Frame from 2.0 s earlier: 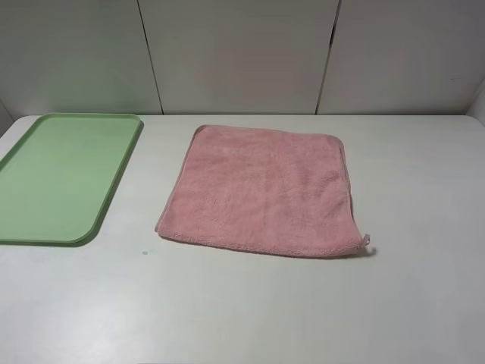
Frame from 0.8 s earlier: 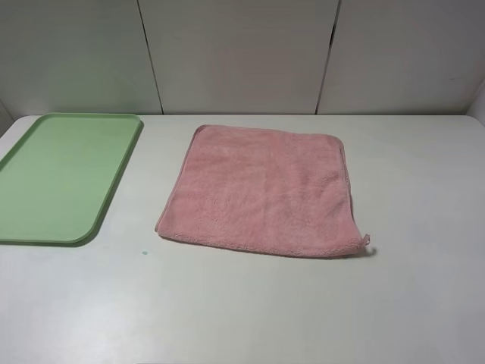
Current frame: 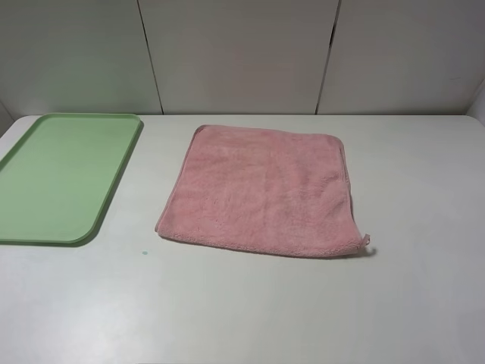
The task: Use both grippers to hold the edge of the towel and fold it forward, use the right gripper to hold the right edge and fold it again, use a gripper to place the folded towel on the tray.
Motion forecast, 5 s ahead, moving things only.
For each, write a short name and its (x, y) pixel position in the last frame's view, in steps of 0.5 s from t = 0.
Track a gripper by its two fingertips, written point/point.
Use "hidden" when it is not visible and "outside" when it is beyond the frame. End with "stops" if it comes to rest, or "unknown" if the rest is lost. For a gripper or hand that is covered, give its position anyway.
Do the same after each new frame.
left gripper: outside outside outside outside outside (31, 253)/(19, 179) (75, 249)/(72, 181) (107, 248)/(110, 186) (127, 252)/(134, 193) (146, 256)/(158, 200) (162, 249)/(174, 197)
right gripper: outside outside outside outside (472, 178)/(483, 109) (432, 211)/(460, 139) (410, 221)/(427, 154) (393, 222)/(409, 159) (387, 227)/(402, 166) (381, 231)/(396, 171) (380, 231)/(395, 171)

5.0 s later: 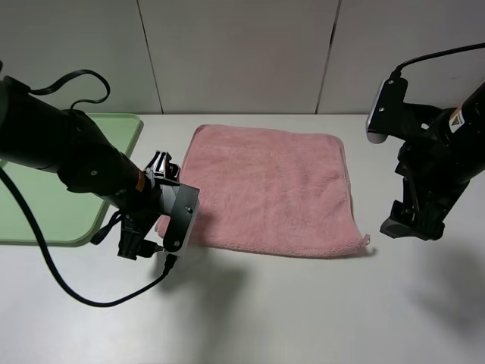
left gripper: (162, 249)/(174, 197) (168, 249)/(180, 199) (171, 248)/(182, 199) (171, 248)/(182, 199) (171, 248)/(182, 199) (171, 248)/(182, 199) (171, 248)/(182, 199) (167, 238)/(172, 220) (166, 235)/(168, 228) (162, 232)/(163, 227) (152, 212)/(154, 206)
right gripper: (380, 231)/(395, 171) (379, 229)/(394, 170) (370, 231)/(381, 172) (357, 250)/(364, 194) (345, 262)/(351, 208) (340, 272)/(344, 217) (337, 275)/(341, 220) (338, 258)/(340, 238) (339, 249)/(340, 243) (341, 252)/(342, 246) (350, 232)/(352, 226)

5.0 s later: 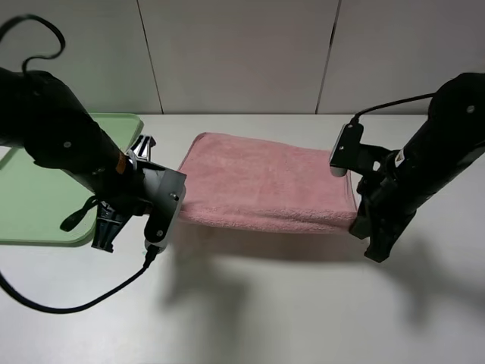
pink towel: (263, 187) (264, 189) (275, 207) (285, 222) (280, 231) (266, 235) (262, 239) (262, 237) (270, 236) (275, 234) (274, 233)
left gripper: (152, 212)/(154, 206) (147, 204)/(149, 198) (141, 217)/(143, 210) (133, 223)/(135, 215) (129, 221)/(131, 213) (136, 196)/(138, 190) (148, 197)/(150, 191) (158, 196)/(160, 190) (174, 194)/(176, 188) (180, 191)/(182, 186) (185, 203)/(193, 171)
right gripper: (350, 232)/(352, 226) (368, 220)/(371, 214) (399, 224)/(402, 217) (415, 229)/(419, 222) (409, 236)/(413, 228) (382, 233)/(385, 226) (365, 234)/(368, 228) (356, 229)/(359, 224) (364, 222)/(367, 217) (369, 220)/(372, 215) (366, 228)/(377, 195)

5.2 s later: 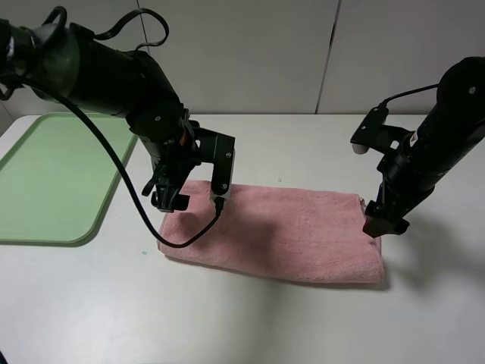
left gripper: (186, 207)/(197, 165) (186, 207)/(197, 165) (185, 209)/(195, 167) (183, 212)/(193, 169) (134, 170)/(134, 131) (102, 143)/(95, 106) outside outside outside outside outside
right gripper: (365, 231)/(378, 188) (365, 231)/(378, 188) (364, 231)/(378, 188) (363, 231)/(378, 189) (363, 231)/(378, 189) (362, 231)/(378, 189) (360, 230)/(378, 189) (359, 229)/(378, 189) (358, 229)/(378, 189) (355, 225)/(382, 190) (352, 220)/(393, 192)

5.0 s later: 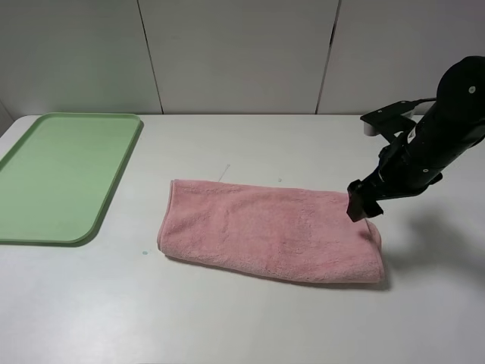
pink towel: (273, 233) (273, 233) (273, 233) (273, 233) (274, 234) (277, 234) (283, 235) (307, 233) (343, 220) (365, 207) (347, 208)
right gripper: (352, 220)/(394, 193) (350, 216)/(405, 207) (345, 224)/(401, 219) (340, 238)/(393, 235) (342, 243)/(385, 242) (346, 243)/(366, 242) (353, 244)/(362, 242) (379, 231)/(387, 229) (412, 197)/(419, 194) (424, 168)/(431, 163) (386, 170)/(393, 165)

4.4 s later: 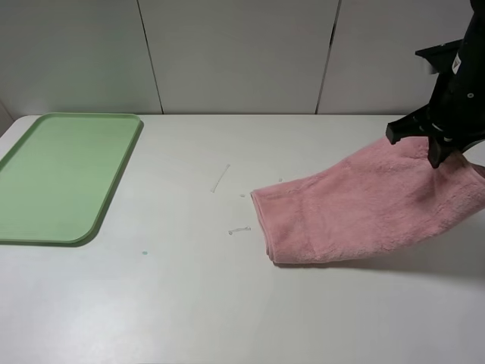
pink towel: (371, 206) (352, 208) (333, 210) (314, 212) (294, 220) (292, 221) (290, 221) (283, 227) stops
right gripper: (434, 167)/(442, 162) (396, 169)/(404, 165) (358, 172)/(366, 167) (322, 177)/(329, 173) (289, 195)/(296, 190) (269, 208)/(275, 204) (261, 210)/(269, 206) (231, 219)/(288, 208) (230, 204)/(291, 191) (296, 196)/(355, 186) (363, 187)/(419, 180)

